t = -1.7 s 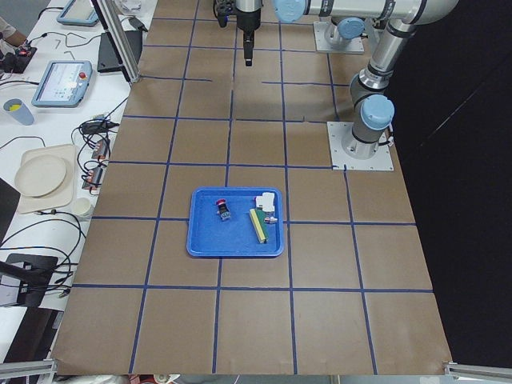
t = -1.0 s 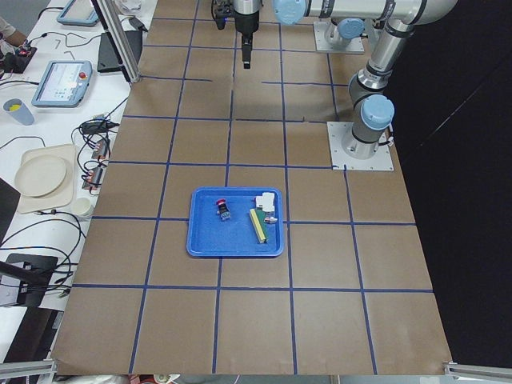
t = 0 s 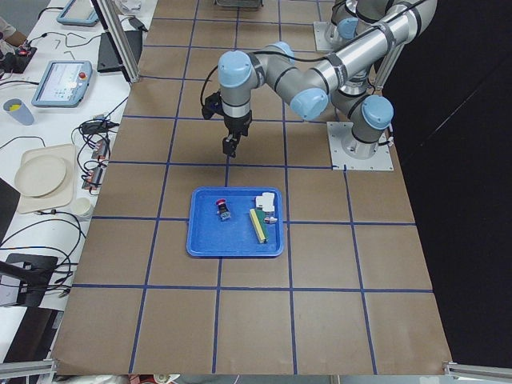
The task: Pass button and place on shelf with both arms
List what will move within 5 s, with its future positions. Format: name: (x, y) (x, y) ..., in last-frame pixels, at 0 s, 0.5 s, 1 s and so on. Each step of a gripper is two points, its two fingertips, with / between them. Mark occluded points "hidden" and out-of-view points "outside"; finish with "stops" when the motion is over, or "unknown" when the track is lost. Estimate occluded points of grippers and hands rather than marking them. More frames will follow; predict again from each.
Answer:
red-capped push button: (223, 210) (223, 210) (223, 210) (223, 210) (223, 210) (223, 210) (223, 210) (221, 193) (218, 161) (227, 117) (236, 73)
robot's left gripper: (234, 155)/(244, 135) (215, 197)/(232, 181) (212, 215)/(230, 201) (215, 222)/(234, 210) (215, 222)/(234, 211) (217, 221)/(235, 211) (220, 219)/(234, 211) (221, 212)/(230, 207) (217, 163)/(226, 157) (227, 91)/(236, 88) (237, 50)/(246, 48)

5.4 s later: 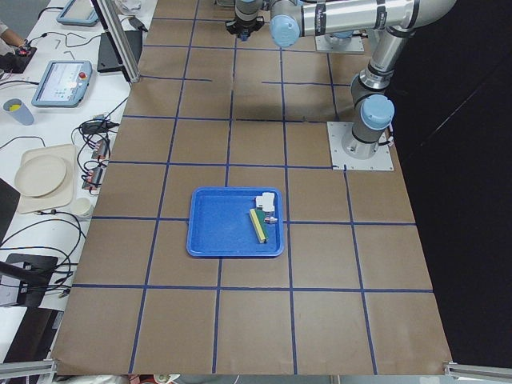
robot's left gripper: (238, 38)/(248, 36) (239, 30)/(248, 29) (241, 30)/(250, 29) (241, 31)/(250, 30) (241, 31)/(250, 30) (241, 31)/(250, 29) (241, 31)/(250, 29) (241, 31)/(250, 29) (241, 31)/(250, 29) (241, 31)/(250, 29) (236, 31)/(256, 27)
robot's right gripper: outside outside (229, 4)/(250, 8) (234, 11)/(255, 14) (235, 18)/(256, 18) (237, 20)/(257, 20) (238, 21)/(259, 20) (239, 22)/(259, 21) (242, 23)/(256, 22) (243, 23)/(254, 23) (243, 21)/(252, 21)

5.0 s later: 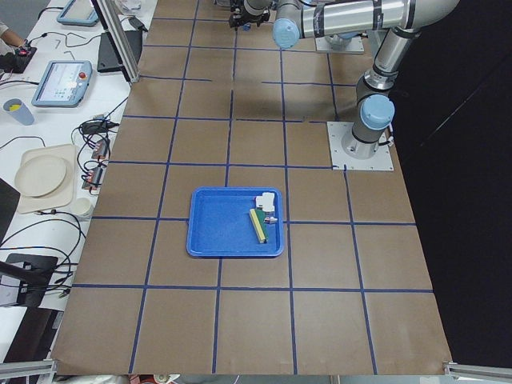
robot's left gripper: (236, 31)/(256, 27) (230, 37)/(251, 32) (223, 65)/(241, 55) (215, 79)/(228, 65) (215, 77)/(222, 61) (238, 77)/(240, 60) (237, 79)/(236, 63) (234, 79)/(234, 62) stops
robot's right gripper: (242, 21)/(252, 21) (236, 11)/(245, 11) outside outside outside outside outside outside outside outside outside

